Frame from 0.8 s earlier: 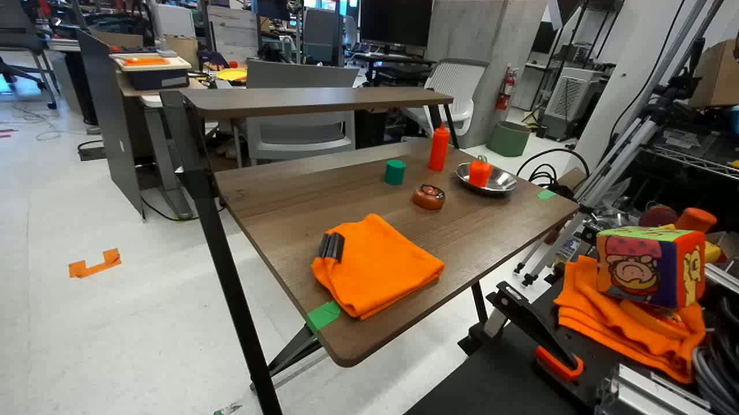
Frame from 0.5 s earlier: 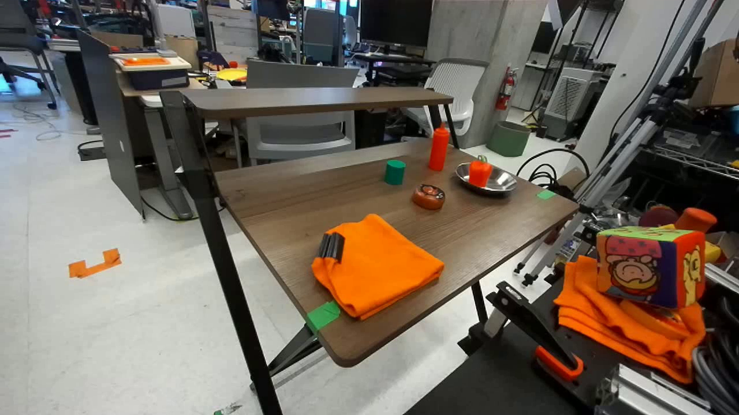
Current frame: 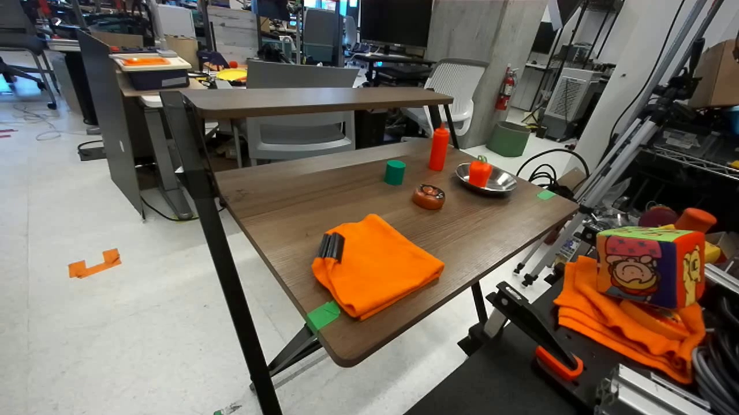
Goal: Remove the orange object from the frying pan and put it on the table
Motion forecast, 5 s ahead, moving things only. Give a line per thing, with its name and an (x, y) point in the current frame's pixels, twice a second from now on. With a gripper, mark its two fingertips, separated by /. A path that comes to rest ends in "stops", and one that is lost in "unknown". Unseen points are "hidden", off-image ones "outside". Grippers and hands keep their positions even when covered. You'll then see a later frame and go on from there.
orange toy bell pepper: (479, 172) (479, 172) (479, 172) (479, 172) (479, 172) (479, 172) (479, 172) (477, 172) (477, 171) (482, 157) (491, 138)
gripper: outside outside outside (618, 80)/(572, 76) (567, 108)/(524, 107) (535, 131)/(495, 130) (512, 151)/(474, 151) (495, 164)/(458, 166) (485, 177)/(464, 179) (490, 166)/(470, 167) (500, 144)/(479, 146)

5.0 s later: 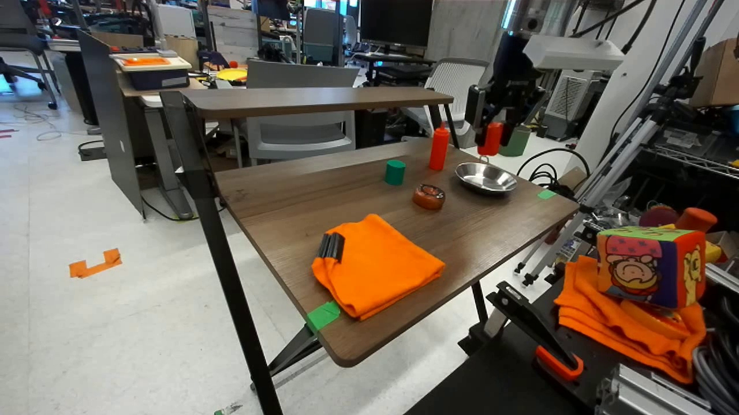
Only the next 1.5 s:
orange toy bell pepper: (491, 138) (506, 173) (510, 201) (504, 210)
gripper: (500, 144)/(479, 146) (516, 180)/(491, 179) (520, 208)/(494, 207) (514, 218)/(488, 218)

